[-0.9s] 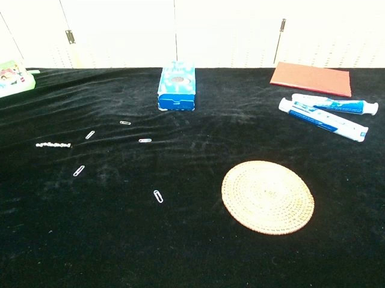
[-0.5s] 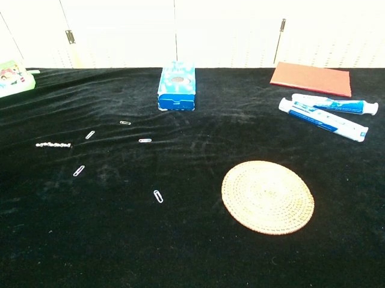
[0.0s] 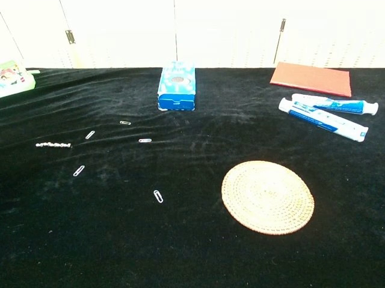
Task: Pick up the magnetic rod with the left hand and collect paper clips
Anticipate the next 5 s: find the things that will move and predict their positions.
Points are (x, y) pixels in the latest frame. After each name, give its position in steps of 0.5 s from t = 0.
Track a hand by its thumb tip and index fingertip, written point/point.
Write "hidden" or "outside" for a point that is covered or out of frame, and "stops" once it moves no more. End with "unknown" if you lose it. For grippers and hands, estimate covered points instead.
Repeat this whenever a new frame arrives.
silver beaded magnetic rod: (54, 145) (54, 145) (54, 145) (54, 145) (53, 145) (49, 138) (45, 125) (52, 128) (65, 145) (70, 166) (64, 164)
five-fingered robot hand: outside (31, 149)/(34, 132) (45, 149)/(47, 139) (47, 151)/(48, 142) (46, 148)/(47, 143) (41, 140)/(40, 136) (36, 127)/(35, 122) (42, 131)/(42, 125) (56, 147)/(55, 141) (61, 169)/(61, 163) (55, 166)/(55, 161)

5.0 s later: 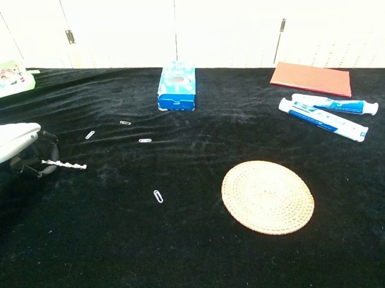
silver beaded magnetic rod: (64, 164) (72, 170) (114, 180) (131, 187) (144, 188) (112, 141) (87, 127) (83, 132) (87, 123) (78, 137) (86, 152)
silver paper clip: (76, 167) (85, 172) (126, 183) (142, 190) (155, 191) (122, 143) (96, 128) (92, 133) (96, 122) (89, 137) (95, 153)
silver paper clip: (158, 196) (158, 196) (158, 196) (158, 196) (164, 192) (131, 144) (105, 128) (102, 131) (106, 120) (100, 134) (104, 152)
silver paper clip: (90, 135) (90, 135) (90, 135) (90, 135) (90, 135) (90, 135) (90, 135) (89, 134) (93, 124) (85, 138) (92, 153)
five-fingered robot hand: (55, 166)/(55, 161) (63, 172)/(62, 166) (105, 180)/(105, 175) (122, 187)/(122, 181) (135, 188)/(135, 182) (103, 142)/(102, 137) (79, 128)/(78, 124) (76, 135)/(75, 130) (79, 126)/(78, 121) (67, 142)/(68, 136) (66, 150)/(72, 102)

